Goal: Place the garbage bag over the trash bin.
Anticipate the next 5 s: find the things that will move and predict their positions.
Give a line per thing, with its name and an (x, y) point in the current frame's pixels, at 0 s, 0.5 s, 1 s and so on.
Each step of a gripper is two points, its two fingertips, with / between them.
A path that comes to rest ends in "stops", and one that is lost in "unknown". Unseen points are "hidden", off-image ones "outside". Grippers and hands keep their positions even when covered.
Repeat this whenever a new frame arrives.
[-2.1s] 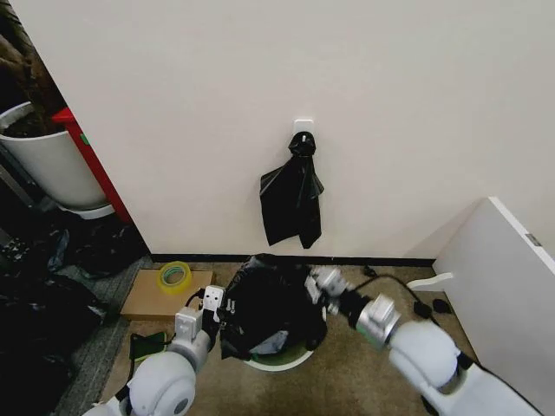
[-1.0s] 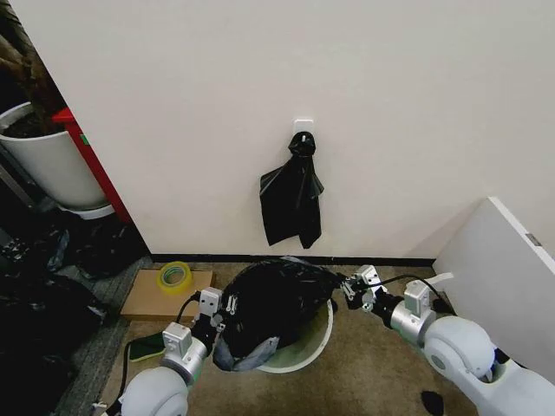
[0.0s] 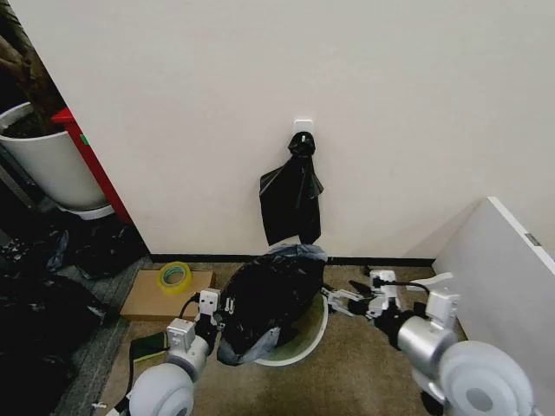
black garbage bag: (271, 302) (272, 302) (275, 299) (278, 297) (281, 300) (281, 296) (276, 296) (282, 279) stops
round white trash bin: (276, 311) (277, 312) (278, 311) (278, 310) (278, 308) (278, 302) (274, 300) (280, 285) (285, 281) stops
robot's left gripper: (235, 286)/(235, 286) (236, 286)/(237, 286) (236, 285)/(237, 285) (234, 283)/(235, 283) (234, 280)/(234, 280) (236, 283)/(237, 283) (232, 288)/(232, 288) (239, 270)/(239, 270) (244, 267)/(244, 267) stops
robot's right gripper: (348, 281)/(320, 281) (332, 290)/(313, 288) (324, 290)/(321, 289) (336, 290)/(336, 290) (350, 314)/(350, 314) (333, 323)/(331, 323) (370, 304)/(349, 307) (314, 306)/(284, 341) (301, 301)/(280, 323) (293, 313)/(290, 316) (283, 333)/(282, 333)

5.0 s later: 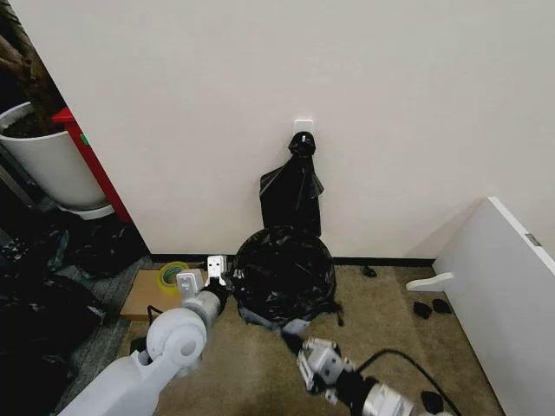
black garbage bag: (284, 278) (289, 283) (292, 287) (280, 285) (274, 287) (280, 301) (283, 306) (285, 310) (286, 310) stops
round white trash bin: (284, 279) (289, 283) (292, 287) (280, 286) (274, 288) (280, 301) (283, 304) (286, 306) stops
robot's left gripper: (244, 266)/(244, 266) (245, 267)/(245, 267) (251, 278)/(251, 277) (241, 272)/(241, 272) (235, 268)/(235, 268) (244, 267)/(244, 267) (248, 271)/(248, 272) (252, 271)/(252, 271) stops
robot's right gripper: (283, 333)/(282, 333) (286, 348)/(286, 349) (302, 341)/(302, 342) (294, 356)/(287, 368) (333, 288)/(306, 311) (352, 256)/(338, 258) (339, 264)/(323, 271) (331, 269)/(318, 275) (333, 263)/(322, 267) (333, 262)/(322, 267) (328, 265)/(326, 266)

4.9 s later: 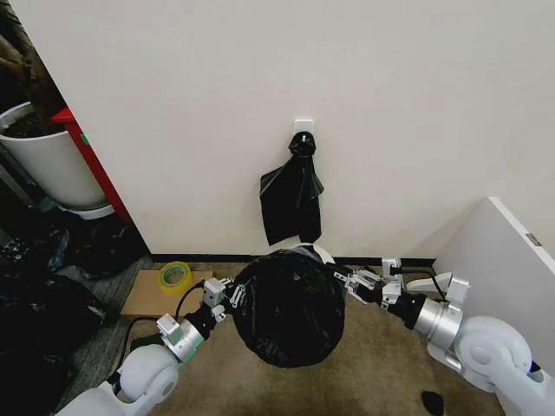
black garbage bag: (289, 307) (293, 310) (297, 315) (294, 310) (282, 292) (303, 293) (311, 309) (309, 323) stops
round white trash bin: (289, 305) (293, 309) (297, 312) (294, 310) (282, 293) (303, 294) (311, 309) (309, 322) stops
robot's left gripper: (254, 269)/(254, 269) (256, 270)/(256, 270) (260, 272)/(260, 272) (257, 272)/(258, 273) (243, 273)/(243, 273) (264, 270)/(264, 270) (270, 281)/(271, 281) (268, 292)/(268, 292) stops
robot's right gripper: (328, 265)/(325, 266) (328, 262)/(328, 262) (333, 256)/(333, 256) (347, 248)/(344, 249) (342, 266)/(328, 269) (310, 296)/(310, 296) (295, 295)/(294, 295) (292, 302)/(292, 302) (302, 303)/(301, 303) (289, 295)/(289, 295) (290, 305)/(290, 305)

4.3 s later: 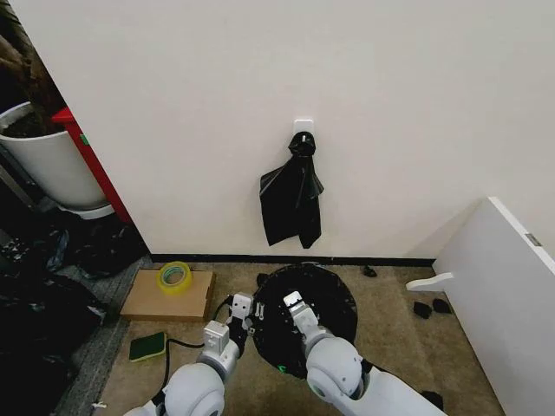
black garbage bag: (304, 322) (307, 324) (309, 326) (311, 329) (312, 333) (311, 333) (293, 305) (284, 294) (290, 292) (290, 299) (290, 301)
round white trash bin: (304, 321) (307, 323) (309, 326) (311, 328) (312, 332) (311, 332) (293, 306) (284, 296) (289, 296) (288, 304) (288, 306)
robot's left gripper: (264, 291)/(265, 291) (268, 294)/(268, 294) (271, 296)/(271, 296) (269, 296)/(270, 296) (271, 297)/(272, 297) (270, 298)/(271, 298) (254, 284)/(254, 284) (245, 286)/(245, 286) (251, 288)/(251, 288) (247, 298)/(257, 295) (224, 281)/(252, 280)
robot's right gripper: (290, 300)/(290, 300) (298, 303)/(298, 303) (297, 304)/(297, 304) (296, 304)/(295, 304) (295, 305)/(295, 305) (290, 314)/(290, 314) (275, 292)/(275, 292) (339, 253)/(320, 257) (387, 258)/(351, 259) (387, 259)/(350, 260) (402, 265)/(365, 263)

